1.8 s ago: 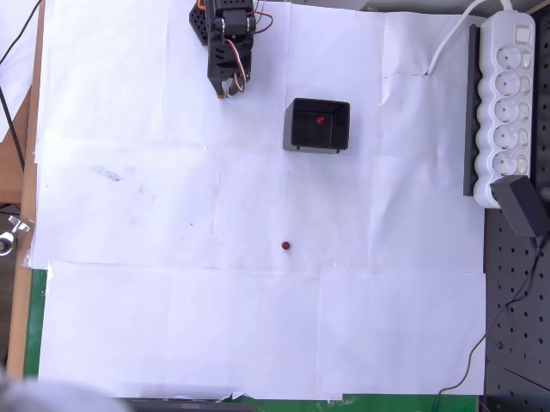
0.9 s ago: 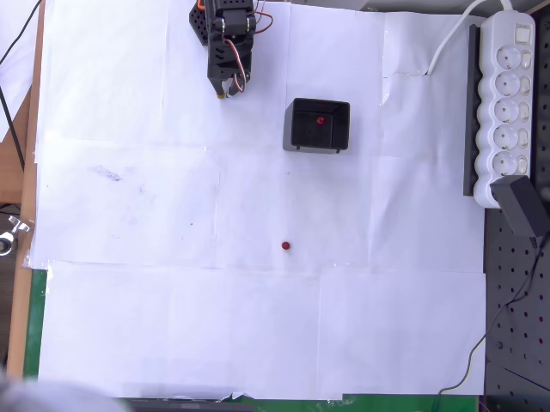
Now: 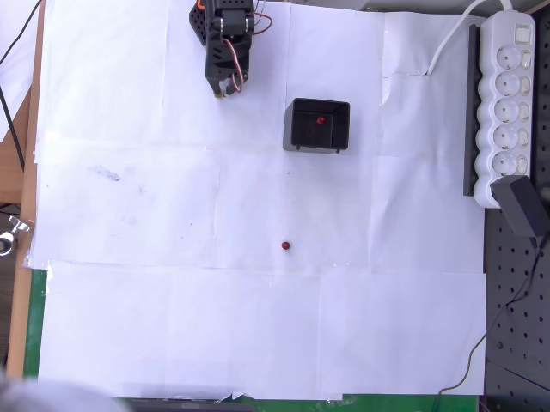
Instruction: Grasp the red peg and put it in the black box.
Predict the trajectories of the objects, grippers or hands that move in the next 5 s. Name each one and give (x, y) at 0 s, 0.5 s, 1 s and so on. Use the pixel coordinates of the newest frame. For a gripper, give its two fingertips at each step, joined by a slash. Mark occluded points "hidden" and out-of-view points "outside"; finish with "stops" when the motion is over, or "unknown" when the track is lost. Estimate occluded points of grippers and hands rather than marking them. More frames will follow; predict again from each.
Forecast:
black robot gripper: (218, 96)/(227, 94) (226, 148)/(233, 148) (220, 161)/(227, 161) (214, 170)/(221, 169) (212, 180)/(221, 178) (224, 196)/(246, 191) (235, 212)/(271, 204) (243, 229)/(285, 218) (251, 244)/(292, 233) (274, 244)/(313, 229) (285, 242)/(323, 224)

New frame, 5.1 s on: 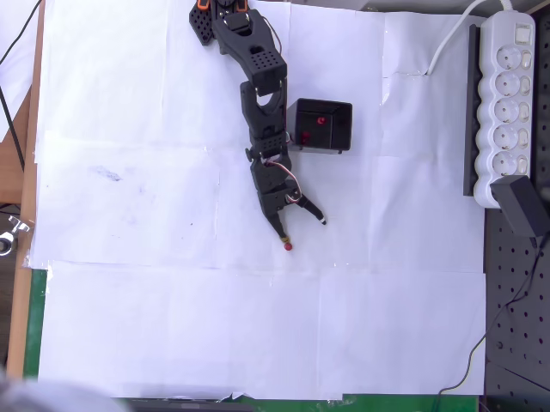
red peg: (288, 246) (289, 248) (289, 248) (289, 248) (289, 248) (289, 248) (289, 248) (289, 248) (288, 249) (291, 225) (297, 184)
red peg: (306, 137) (324, 131) stops
black robot gripper: (286, 241)/(325, 223) (285, 243)/(325, 225) (279, 245)/(318, 228) (272, 247)/(311, 231) (268, 249)/(308, 234) (269, 253)/(308, 238) (274, 254)/(314, 238) (278, 253)/(309, 241) (280, 252)/(298, 246) (284, 228)/(295, 224) (289, 187)/(302, 184)

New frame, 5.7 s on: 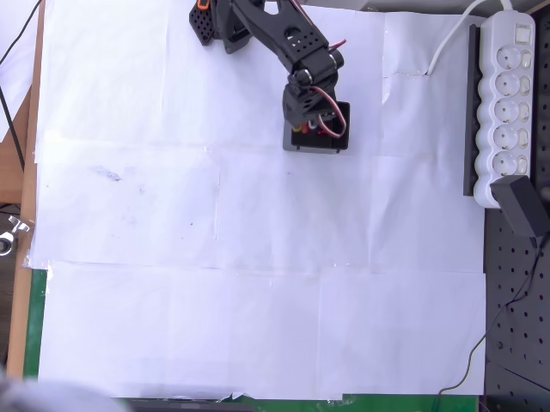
red peg: (305, 128) (318, 124) (312, 133) hidden (313, 126) stops
black robot gripper: (297, 130)/(312, 127) (309, 127)/(325, 123) (315, 131)/(359, 121) (311, 146)/(374, 136) (248, 172)/(264, 171) (223, 142)/(230, 142) (218, 110)/(225, 109) (217, 97)/(225, 95) stops

